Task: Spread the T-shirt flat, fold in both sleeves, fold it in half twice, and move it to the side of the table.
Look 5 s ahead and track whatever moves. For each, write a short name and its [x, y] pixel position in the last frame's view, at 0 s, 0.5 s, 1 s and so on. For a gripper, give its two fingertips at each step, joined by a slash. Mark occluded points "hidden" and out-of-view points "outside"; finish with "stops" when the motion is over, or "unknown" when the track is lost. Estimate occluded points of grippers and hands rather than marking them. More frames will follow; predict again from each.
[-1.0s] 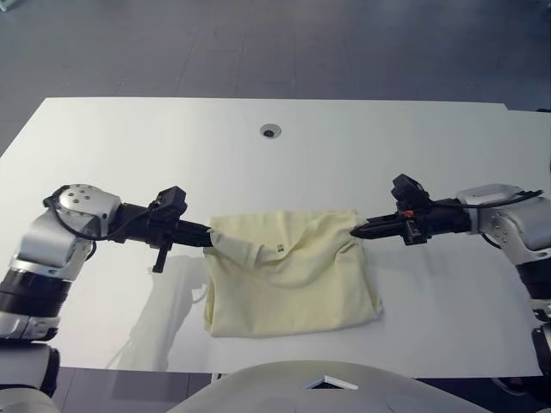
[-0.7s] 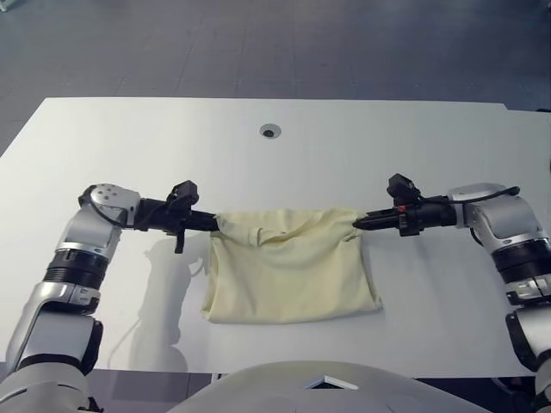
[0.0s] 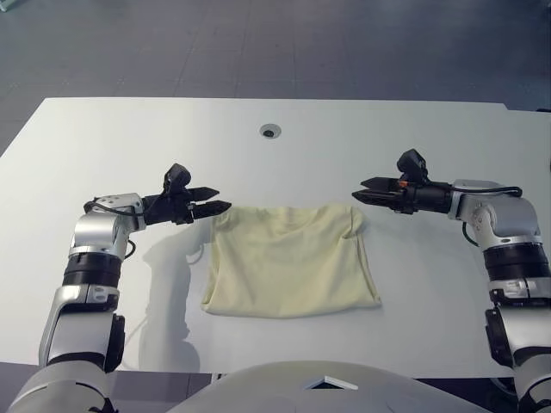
pale yellow T-shirt: [290, 262] [291, 260] [288, 250] [287, 250] [287, 247] [290, 247] [295, 247] [297, 236] [265, 238] stops
left gripper: [220, 192]/[232, 205] [248, 267]/[251, 286] [251, 260]/[253, 277] [249, 202]/[265, 229] [249, 173]/[269, 207] [244, 175]/[261, 220] [234, 207]/[242, 257] [232, 190]/[229, 234] [256, 150]/[229, 187] [257, 121]/[232, 163] [222, 137]/[227, 190]
right gripper: [360, 183]/[351, 194] [329, 219]/[326, 222] [326, 193]/[324, 195] [343, 239]/[342, 241] [353, 266]/[352, 268] [350, 231]/[350, 234] [347, 207]/[347, 209] [356, 222]/[356, 225] [308, 283]/[307, 286] [321, 260]/[321, 263] [333, 256]/[329, 283]

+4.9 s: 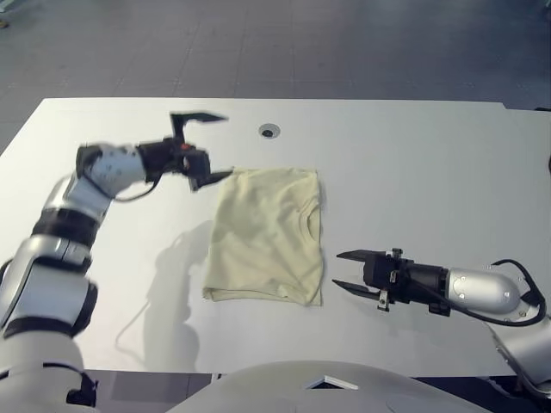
pale yellow T-shirt: [266, 237] [266, 237] [266, 237] [266, 237] [266, 237] [291, 260] [292, 290] [292, 276] [296, 266] [296, 265] [356, 227]
left gripper: [228, 118]/[233, 172] [200, 213]/[203, 263] [203, 245]/[203, 293] [225, 261]/[219, 293] [228, 278]/[224, 289] [241, 295]/[238, 302] [229, 323]/[231, 338] [233, 246]/[237, 257] [242, 215]/[248, 227] [226, 169]/[244, 193] [216, 151]/[244, 177]
right gripper: [336, 256]/[331, 280] [319, 259]/[320, 299] [308, 246]/[313, 298] [304, 262]/[314, 292] [304, 281]/[313, 289] [349, 315]/[352, 328] [375, 316]/[365, 334] [351, 244]/[343, 254] [340, 227]/[335, 235] [333, 189]/[326, 197] [373, 182]/[369, 190]

